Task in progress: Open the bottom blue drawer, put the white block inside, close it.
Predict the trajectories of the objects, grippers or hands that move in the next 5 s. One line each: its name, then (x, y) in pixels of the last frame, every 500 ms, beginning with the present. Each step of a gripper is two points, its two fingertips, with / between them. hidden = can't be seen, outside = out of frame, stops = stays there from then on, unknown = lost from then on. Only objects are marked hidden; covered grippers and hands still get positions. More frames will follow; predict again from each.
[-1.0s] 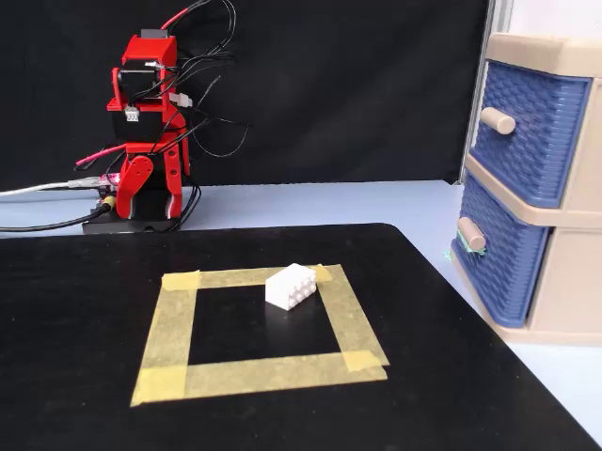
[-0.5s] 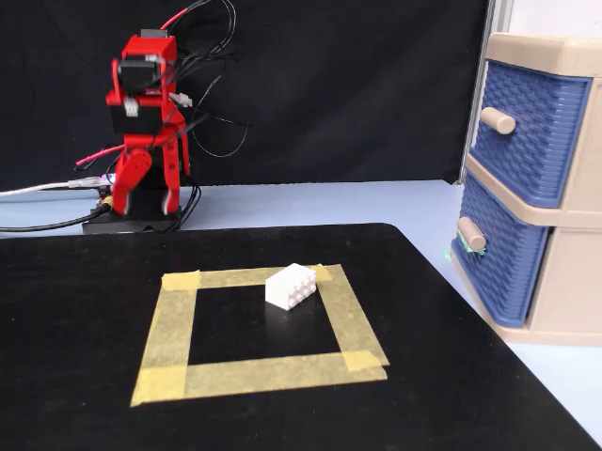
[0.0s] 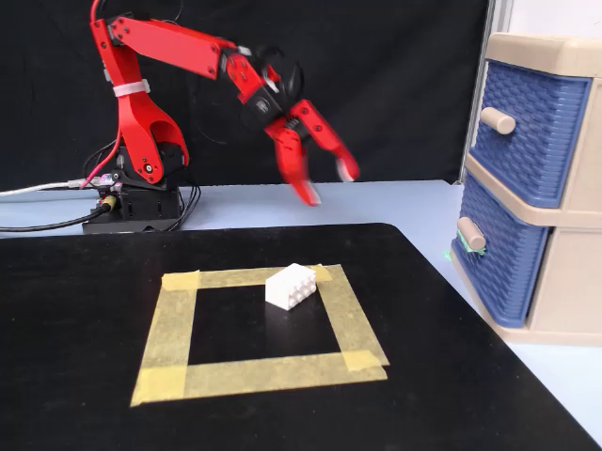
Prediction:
blue drawer with green-marked handle: (549, 246) (549, 246) (549, 246) (549, 246) (514, 244) (459, 241) stops
white block: (291, 287) (291, 287) (291, 287) (291, 287) (291, 287) (291, 287) (291, 287) (290, 287) (287, 287) (279, 205) (420, 155)
red robot gripper: (352, 179)/(314, 203) (406, 210)/(389, 252) (450, 216)/(436, 261) (474, 224)/(461, 266) (444, 227)/(431, 257) (366, 204)/(346, 230) (317, 150)/(283, 175) (305, 268)/(261, 252) (305, 305)/(261, 284) (306, 217)/(257, 213) (443, 153)/(400, 174)

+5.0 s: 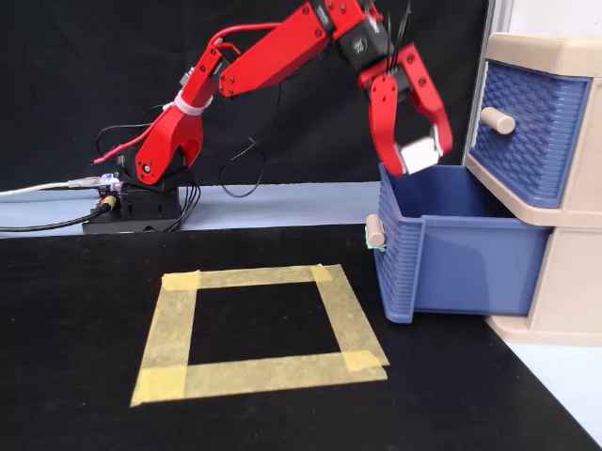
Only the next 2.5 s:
blue drawer with green-marked handle: (458, 241) (458, 241) (458, 241) (478, 242) (512, 244) (546, 246)
red robot gripper: (443, 153)/(400, 174) (421, 126)/(374, 148) (380, 173)/(330, 182) (336, 196)/(285, 196) (299, 173)/(248, 172) (262, 149)/(211, 149)

